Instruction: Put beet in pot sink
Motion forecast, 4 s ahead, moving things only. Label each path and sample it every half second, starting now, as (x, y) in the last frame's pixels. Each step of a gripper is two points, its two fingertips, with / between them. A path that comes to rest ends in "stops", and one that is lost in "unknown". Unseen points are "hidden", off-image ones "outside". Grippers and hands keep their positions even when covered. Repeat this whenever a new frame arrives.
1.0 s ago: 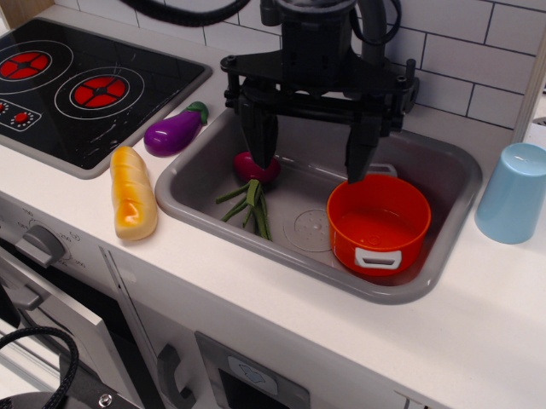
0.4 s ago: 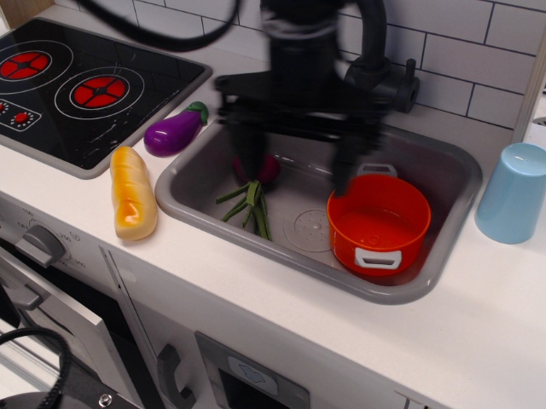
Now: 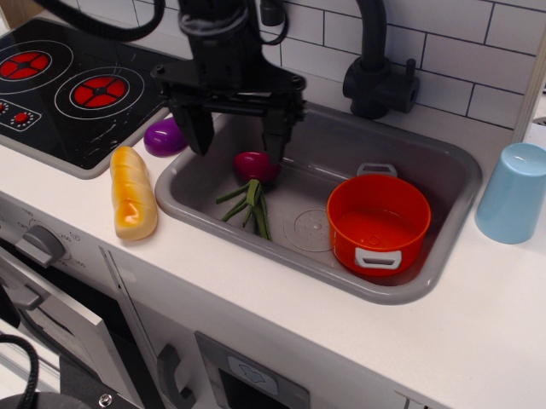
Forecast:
purple beet with green stalks: (253, 187) (253, 187) (253, 187) (254, 187) (258, 189) (271, 162) (326, 154) (363, 182) (393, 211)
black robot gripper: (201, 154)/(276, 164) (207, 176)/(273, 180) (214, 189)/(277, 192) (231, 212)/(286, 216) (245, 218)/(270, 221) (253, 172)/(271, 174) (305, 165)/(323, 167) (341, 194)/(361, 196) (372, 222)/(397, 225)

